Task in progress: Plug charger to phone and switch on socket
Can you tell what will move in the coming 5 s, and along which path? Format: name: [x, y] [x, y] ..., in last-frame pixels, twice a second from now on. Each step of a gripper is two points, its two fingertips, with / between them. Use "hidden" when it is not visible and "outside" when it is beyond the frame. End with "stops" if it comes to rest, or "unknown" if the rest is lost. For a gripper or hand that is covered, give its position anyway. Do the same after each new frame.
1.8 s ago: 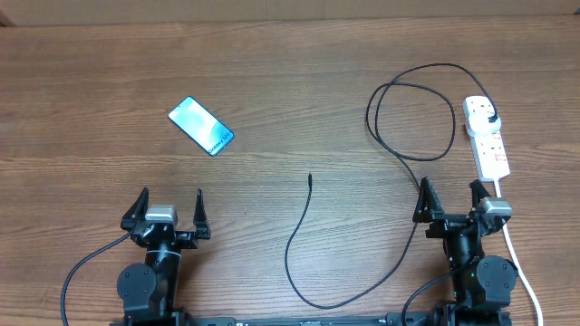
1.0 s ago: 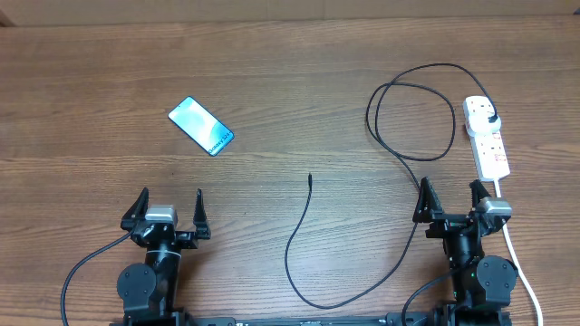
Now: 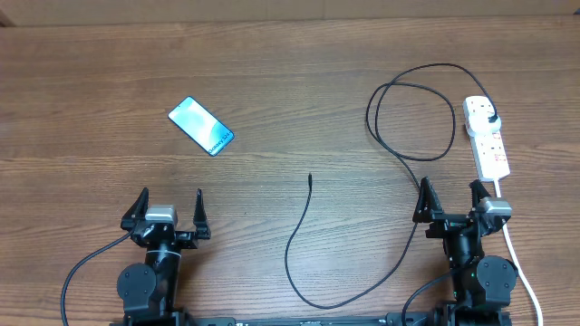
robot's left gripper: [149, 191]/[199, 192] [147, 191]/[197, 191] [147, 191]/[197, 191] [145, 197]/[193, 193] [127, 184]/[180, 178] [114, 135]/[167, 122] [136, 104]/[182, 86] [149, 104]/[182, 68] [181, 126]/[215, 97] [190, 135]/[221, 108] [188, 134]/[216, 104]

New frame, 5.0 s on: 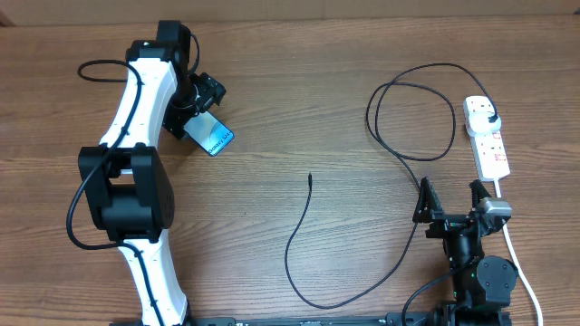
robot's left gripper: [188, 134]/[216, 104] [193, 146]/[219, 117] [190, 144]/[217, 116] [189, 142]/[215, 113] [189, 142]/[215, 113] [190, 145]/[217, 117] [192, 152]/[218, 125] [190, 151]/[217, 124] [194, 146]/[216, 127] [192, 150]/[220, 124] [192, 150]/[220, 124]

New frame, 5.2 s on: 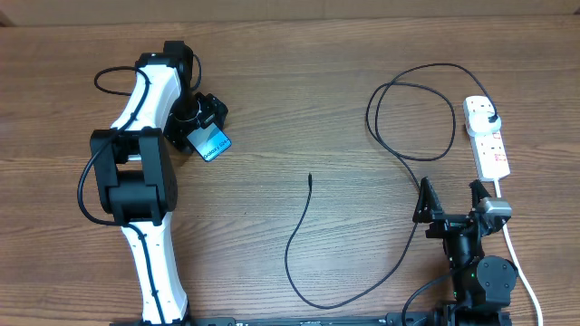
blue-screen smartphone: [200, 130] [200, 130] [199, 131] [199, 132] [199, 132] [199, 132] [199, 130] [198, 113] [198, 106] [220, 108] [229, 109]
robot's left gripper: [192, 150]/[220, 125] [192, 152]/[220, 127] [192, 152]/[219, 129] [193, 151]/[218, 130] [194, 151]/[217, 130] [195, 150]/[216, 131] [195, 150]/[216, 131] [193, 135]/[215, 116] [194, 125]/[216, 106] [208, 137]/[211, 134] [203, 141]/[232, 116]

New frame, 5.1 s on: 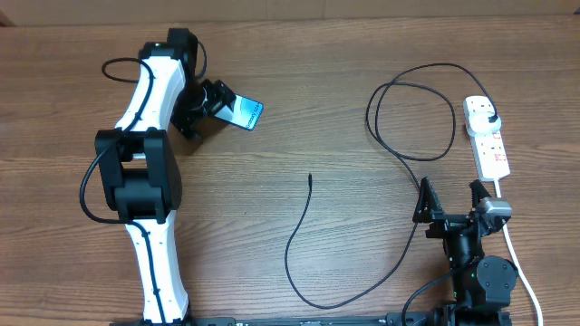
blue-screen smartphone: [229, 109] [229, 109] [229, 109] [229, 109] [229, 109] [229, 109] [229, 109] [229, 109] [226, 122] [222, 136] [219, 142]
robot's left gripper: [203, 136]/[231, 109] [216, 124]/[239, 93] [226, 83]/[260, 64] [232, 79]/[269, 68] [232, 90]/[268, 80] [230, 97]/[267, 88] [233, 85]/[269, 75] [233, 87]/[269, 78] [226, 104]/[263, 97] [231, 115]/[268, 105] [251, 136]/[287, 122]

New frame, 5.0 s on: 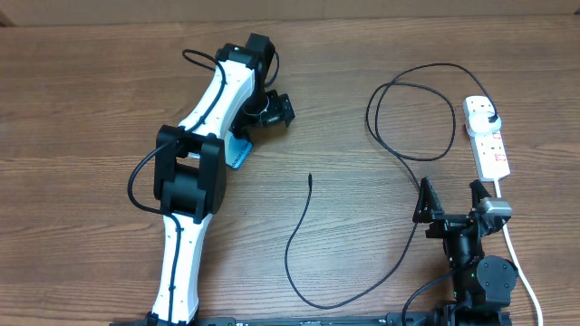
robot's left gripper: [249, 138]/[286, 124] [237, 146]/[274, 134] [228, 123]/[265, 105] [220, 123]/[259, 108] [215, 116]/[257, 100] [215, 121]/[254, 106] [217, 145]/[252, 125] [194, 156]/[226, 132] [202, 157]/[233, 132] [199, 158]/[230, 134] [196, 158]/[228, 134]

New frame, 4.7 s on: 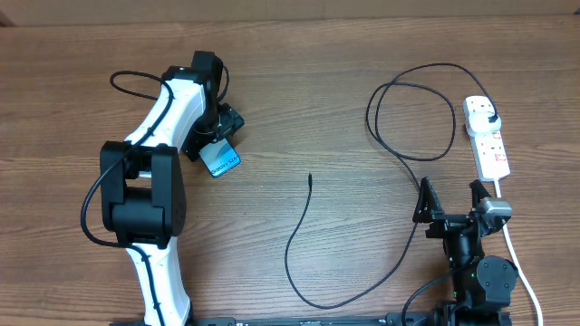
blue-screen smartphone: [213, 146] [213, 146] [212, 146] [209, 146] [206, 146] [203, 146] stops
robot's left gripper: [198, 158]/[230, 133] [197, 160]/[228, 136] [196, 162]/[225, 137] [191, 163]/[219, 136] [194, 164]/[222, 137] [194, 166]/[219, 140] [195, 168]/[218, 144] [193, 169]/[219, 140] [190, 169]/[215, 140] stops

